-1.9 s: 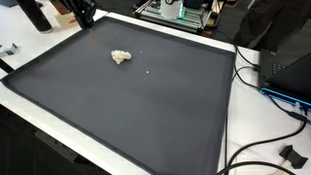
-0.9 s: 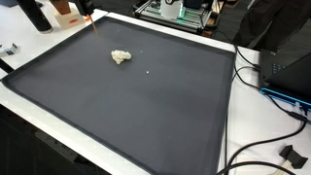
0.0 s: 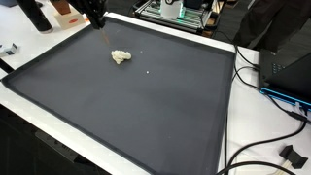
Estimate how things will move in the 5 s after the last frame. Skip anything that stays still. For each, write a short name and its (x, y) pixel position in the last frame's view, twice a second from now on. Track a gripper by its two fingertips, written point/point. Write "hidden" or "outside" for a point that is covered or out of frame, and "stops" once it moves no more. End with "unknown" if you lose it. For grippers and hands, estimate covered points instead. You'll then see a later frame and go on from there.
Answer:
thin wooden stick: (105, 36) (120, 45) (123, 50) (123, 50) (124, 52) (124, 53) (124, 54) (124, 54) (122, 51) (120, 43) (117, 34)
gripper: (99, 26)/(102, 26) (114, 37)/(117, 37) (118, 42)/(121, 42) (119, 43)/(121, 43) (120, 45)/(122, 45) (120, 45)/(123, 45) (121, 46)/(123, 46) (120, 46)/(123, 46) (119, 44)/(121, 44) (113, 33)/(116, 34) (111, 24)/(114, 24)

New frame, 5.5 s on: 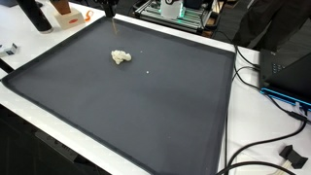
thin wooden stick: (114, 25) (113, 23) (121, 32) (132, 41) (138, 43) (139, 44) (137, 45) (135, 46) (133, 48) (131, 49) (129, 48)
gripper: (109, 15)/(113, 16) (108, 11)/(111, 11) (115, 23)/(118, 23) (127, 34)/(130, 33) (134, 38)/(136, 36) (133, 40)/(135, 38) (130, 39)/(132, 38) (129, 41)/(130, 39) (127, 42)/(129, 41) (125, 44)/(126, 42) (123, 42)/(125, 41)

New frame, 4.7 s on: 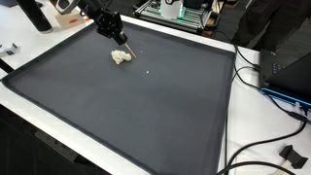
thin wooden stick: (130, 50) (127, 46) (124, 39) (118, 33) (114, 28) (111, 29) (107, 32) (106, 33) (108, 34) (108, 36) (107, 40)
gripper: (124, 43)/(126, 42) (122, 40)/(124, 39) (118, 32)/(120, 31) (112, 24)/(115, 24) (108, 19)/(111, 19) (107, 18)/(110, 19) (103, 21)/(105, 22) (101, 25)/(103, 27) (104, 26)/(105, 28) (105, 29)/(106, 31) (102, 32)/(103, 35)

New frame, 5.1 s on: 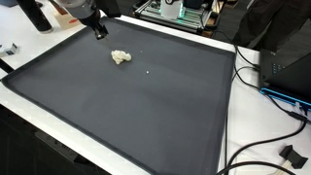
thin wooden stick: (106, 40) (106, 42) (104, 41) (102, 40) (100, 38) (98, 37) (97, 35) (97, 33) (99, 30) (103, 28) (104, 28)
gripper: (102, 32)/(103, 35) (101, 34)/(102, 36) (100, 35)/(101, 37) (98, 34)/(99, 36) (97, 34)/(98, 36) (94, 31)/(96, 33) (91, 27)/(93, 29) (89, 24)/(92, 25) (94, 21)/(97, 22) (99, 18)/(102, 19) (98, 18)/(101, 19)

